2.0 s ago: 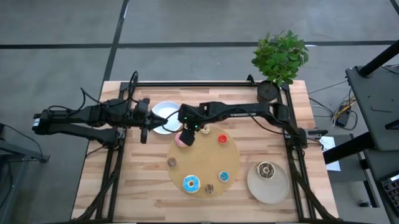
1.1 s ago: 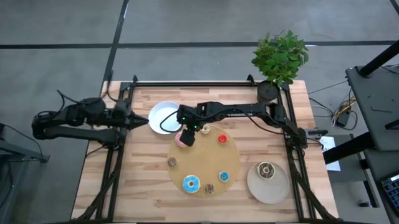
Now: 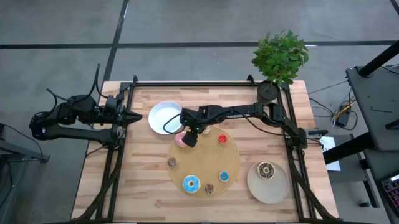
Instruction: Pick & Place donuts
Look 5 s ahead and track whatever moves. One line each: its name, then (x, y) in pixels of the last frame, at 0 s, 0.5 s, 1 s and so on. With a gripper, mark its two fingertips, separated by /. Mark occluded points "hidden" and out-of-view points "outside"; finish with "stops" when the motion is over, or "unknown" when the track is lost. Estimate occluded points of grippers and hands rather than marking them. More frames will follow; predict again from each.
robot's left gripper: (149, 119)/(149, 119) (149, 119)/(149, 119) (158, 122)/(158, 122) (164, 123)/(165, 125) (170, 130)/(170, 135) (171, 134)/(170, 140) (175, 135)/(173, 140) (177, 137)/(174, 142) (181, 139)/(178, 144) stops
robot's right gripper: (188, 137)/(191, 131) (185, 140)/(187, 134) (192, 135)/(195, 129) (205, 114)/(208, 107) (213, 108)/(217, 101) (215, 110)/(219, 103) (222, 112)/(225, 105) (232, 107)/(235, 100) (239, 103)/(242, 96) stops

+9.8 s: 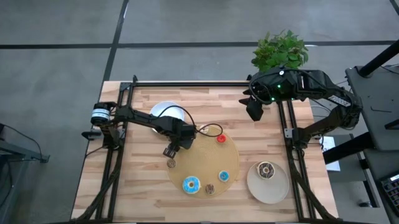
pink frosted donut: hidden hidden hidden hidden hidden (200, 103) (202, 103) (203, 104) (204, 105) (204, 107) (204, 110)
robot's left gripper: (182, 143)/(179, 148) (184, 142)/(182, 146) (186, 136)/(184, 141) (188, 132)/(185, 137) (193, 118)/(190, 124) (200, 104)/(198, 111) (203, 108)/(200, 115) (203, 107)/(200, 115) (203, 108)/(200, 115) (203, 112)/(200, 119) (204, 114)/(201, 121)
robot's right gripper: (239, 101)/(243, 94) (239, 101)/(243, 94) (239, 101)/(243, 94) (240, 101)/(243, 94) (240, 102)/(243, 94) (237, 100)/(240, 92) (231, 93)/(233, 83) (225, 95)/(226, 81) (219, 107)/(217, 94) (217, 110)/(215, 96) (215, 115)/(210, 103)

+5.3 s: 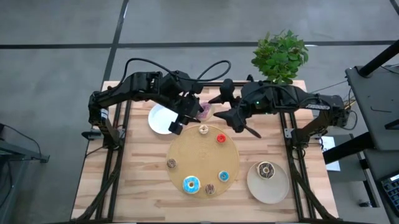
robot's left gripper: (204, 114)/(201, 121) (204, 115)/(201, 122) (204, 115)/(201, 122) (204, 115)/(201, 122) (204, 114)/(201, 121) (204, 114)/(201, 121) (204, 112)/(201, 120) (205, 110)/(201, 120) (202, 107)/(198, 117) (198, 102)/(195, 113) (189, 94)/(187, 105)

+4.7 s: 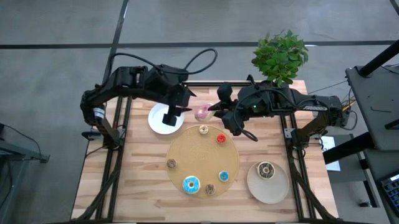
pink frosted donut: (204, 112) (206, 113) (214, 119) (230, 129) (243, 141) hidden hidden hidden hidden hidden hidden
robot's left gripper: (195, 97)/(192, 108) (186, 93)/(184, 104) stops
robot's right gripper: (210, 113)/(209, 110) (211, 112)/(210, 109) (218, 119)/(217, 116) (233, 129)/(232, 127) (250, 140)/(249, 137) (256, 156)/(255, 153) (265, 168)/(264, 165) (264, 177)/(264, 174) (264, 185)/(264, 182) (265, 188)/(266, 185) (267, 191)/(268, 188)

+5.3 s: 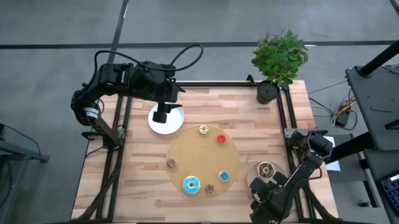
robot's right gripper: (267, 191)/(269, 189) (274, 190)/(276, 188) (278, 187)/(280, 185) (280, 183)/(282, 181) (280, 182)/(282, 180) (279, 184)/(280, 182) (277, 185)/(281, 182) (273, 191)/(278, 186) (271, 195)/(276, 189) (264, 196)/(268, 191) (262, 191)/(263, 190)

